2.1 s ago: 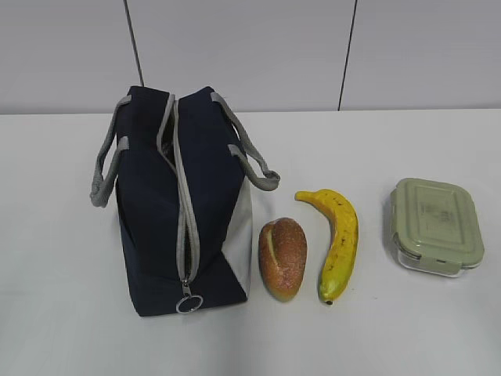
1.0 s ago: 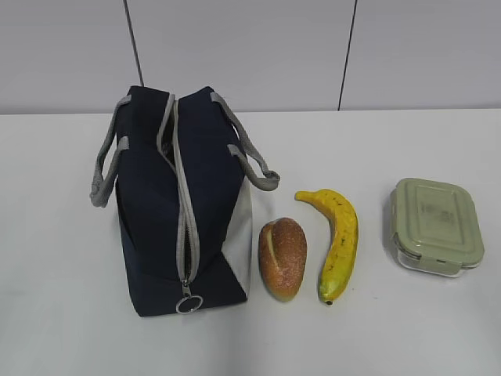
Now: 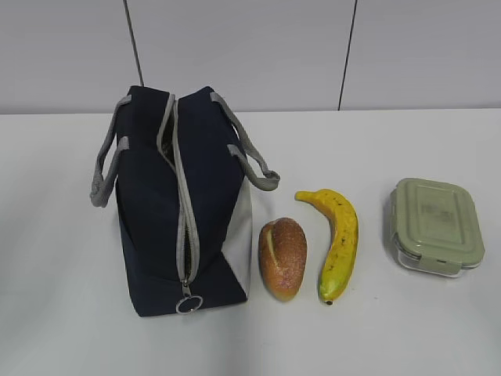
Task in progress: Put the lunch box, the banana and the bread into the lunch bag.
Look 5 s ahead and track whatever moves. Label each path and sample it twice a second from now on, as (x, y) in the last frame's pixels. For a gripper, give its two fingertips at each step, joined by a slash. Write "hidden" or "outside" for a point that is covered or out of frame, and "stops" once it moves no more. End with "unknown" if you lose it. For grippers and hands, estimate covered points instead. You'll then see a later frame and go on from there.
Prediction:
navy lunch bag: (184, 201) (184, 201) (184, 201) (184, 201) (175, 198) (175, 196) (173, 197) stops
robot's left gripper: outside (13, 119)/(55, 94) (100, 116)/(139, 95) (117, 149)/(154, 130) (138, 141)/(138, 141) (140, 138)/(140, 138) (137, 142)/(137, 142) stops
robot's right gripper: outside outside outside outside outside outside outside outside (462, 216)/outside (463, 195)/(493, 212) (454, 199)/(479, 219)

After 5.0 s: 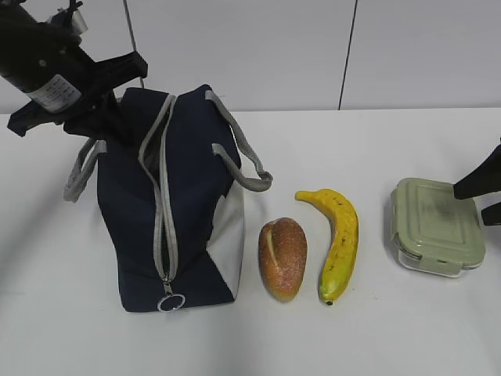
navy lunch bag: (170, 198) (169, 199) (168, 199) (168, 199) (168, 199) (168, 199) (169, 199) (185, 194) (191, 194) (197, 193) (199, 193)
green-lidded lunch box: (437, 227) (437, 227) (432, 224) (425, 221) (418, 217) (408, 208) (399, 154) (334, 81) (280, 108) (230, 135) (213, 158)
robot's left gripper: (134, 144)/(134, 144) (134, 144)/(134, 144) (132, 146)/(132, 146) (130, 147)/(130, 147) (130, 147)/(130, 147) (129, 148)/(129, 148) (130, 147)/(130, 147) (154, 137)/(154, 137) (156, 132)/(156, 132) stops
robot's right gripper: (454, 198)/(478, 218) (455, 221)/(482, 239) (441, 230)/(466, 251) (430, 210)/(451, 230) (420, 208)/(437, 231) (420, 212)/(432, 229) (417, 162)/(423, 183) (340, 67)/(347, 89) (256, 68)/(270, 92) (246, 125)/(264, 145) (221, 151)/(242, 166)

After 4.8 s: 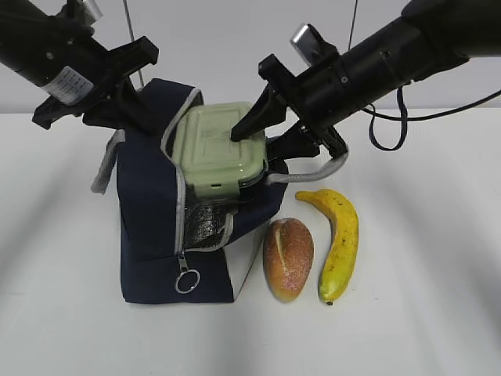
green-lidded lunch box: (220, 151) (198, 172) (196, 192) (195, 195) (199, 206) (197, 208) stops
yellow banana: (337, 244) (337, 244) (337, 244) (337, 244) (337, 244) (337, 244) (337, 244) (337, 244) (339, 247) (356, 223) (310, 146)
robot's right gripper: (232, 140)/(252, 158) (194, 162)/(217, 176) (198, 193)/(219, 205) (194, 199)/(219, 213) (189, 157)/(217, 171) (261, 113)/(296, 116) (328, 186)/(364, 180) (323, 222)/(363, 212) (326, 235)/(361, 228) (338, 229)/(358, 225) (323, 118)/(344, 116)

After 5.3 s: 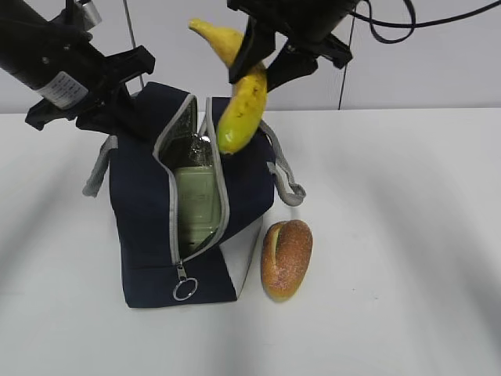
yellow banana: (237, 86) (193, 125) (196, 151) (199, 174) (200, 180) stops
brown bread roll: (287, 260) (287, 260) (287, 260) (287, 260) (287, 260) (286, 260) (284, 260) (282, 260) (283, 261) (300, 266) (326, 249)
robot's right gripper: (234, 81)/(255, 90) (187, 122)/(208, 132) (223, 151)/(244, 155) (179, 147)/(215, 161) (213, 87)/(255, 95) (281, 123)/(327, 128) (307, 222)/(352, 226) (269, 248)/(317, 258) (259, 255)/(296, 264) (266, 259)/(296, 263) (319, 271)/(349, 265)

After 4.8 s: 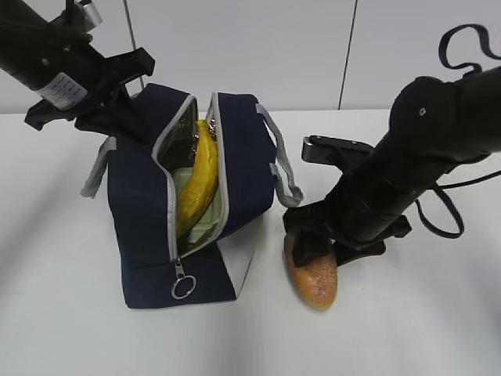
navy lunch bag: (190, 196) (190, 196) (190, 196) (190, 196) (190, 196) (190, 196) (190, 196) (204, 188) (228, 187) (255, 188) (278, 189)
brown bread roll: (311, 269) (348, 220) (244, 124) (203, 143) (200, 155) (198, 166) (197, 169) (207, 170) hidden hidden hidden
robot's left gripper: (149, 140)/(149, 140) (149, 140)/(149, 140) (148, 140)/(148, 140) (148, 140)/(148, 140) (148, 140)/(148, 140) (148, 140)/(148, 140) (147, 141)/(147, 141) (164, 132)/(164, 132) (233, 116)/(233, 116) (238, 131)/(238, 131) (225, 144)/(253, 130)
robot's right gripper: (289, 262)/(319, 261) (334, 228)/(367, 220) (235, 94)/(268, 105) (187, 131)/(215, 144) (174, 129)/(217, 146) (239, 108)/(282, 109) (233, 154)/(265, 154) (244, 149)/(245, 149) (299, 114)/(299, 114) (300, 132)/(310, 130) (290, 105)/(327, 102)

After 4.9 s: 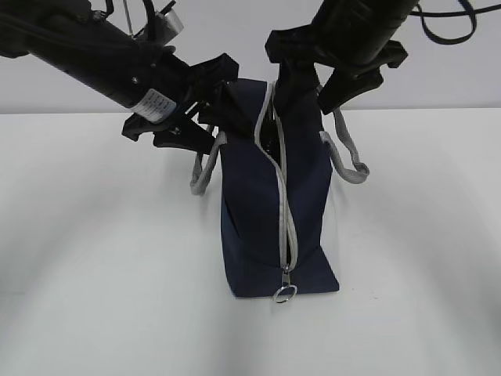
robot's left gripper: (226, 148)/(253, 133) (198, 99)/(229, 88) (177, 146)/(205, 145) (177, 148)/(205, 147) (177, 149)/(204, 149) (177, 151)/(203, 151) stops
robot's right gripper: (285, 110)/(321, 107) (328, 133)/(367, 128) (340, 261)/(367, 233) (338, 297)/(359, 259) (294, 343)/(309, 305) (281, 337)/(296, 300) (276, 324)/(291, 288) (273, 310)/(286, 279) (286, 293)/(288, 288) (294, 299)/(294, 299) (312, 282)/(312, 282)

